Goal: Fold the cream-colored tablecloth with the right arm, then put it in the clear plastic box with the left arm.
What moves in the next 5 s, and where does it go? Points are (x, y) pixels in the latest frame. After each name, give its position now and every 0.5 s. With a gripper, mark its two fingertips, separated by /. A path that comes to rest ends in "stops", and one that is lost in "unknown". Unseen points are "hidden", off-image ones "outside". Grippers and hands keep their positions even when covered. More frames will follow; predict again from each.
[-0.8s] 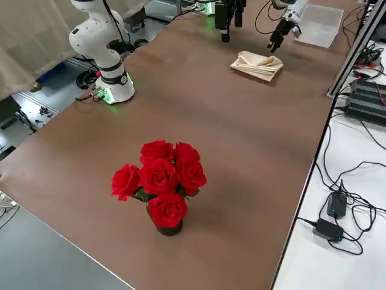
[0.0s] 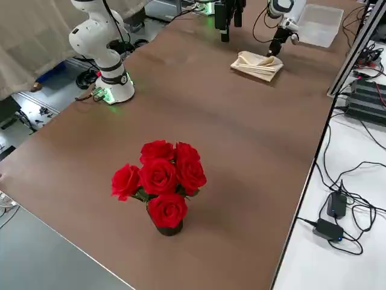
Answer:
cream-colored tablecloth: (258, 66) (257, 66) (257, 67) (258, 64) (264, 57) (270, 47) (279, 25) (290, 8) (301, 0) (306, 5) (312, 9)
robot's left gripper: (269, 56)/(271, 60) (267, 58)/(269, 62) (267, 61)/(269, 63) (269, 62)/(269, 62) (273, 54)/(273, 55) (281, 39)/(281, 40) (291, 16)/(291, 16) outside outside outside (323, 2)/(324, 2)

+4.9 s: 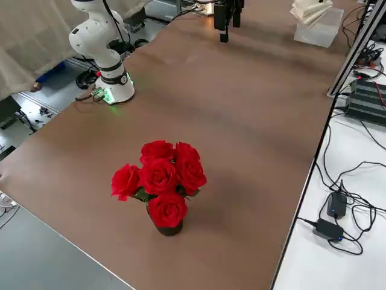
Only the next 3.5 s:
cream-colored tablecloth: (311, 8) (315, 12) (320, 16) (324, 19) stops
robot's left gripper: (321, 1)/(323, 1) (329, 5)/(331, 5) (333, 10)/(335, 9) (332, 12)/(338, 11) (337, 2)/outside outside outside outside

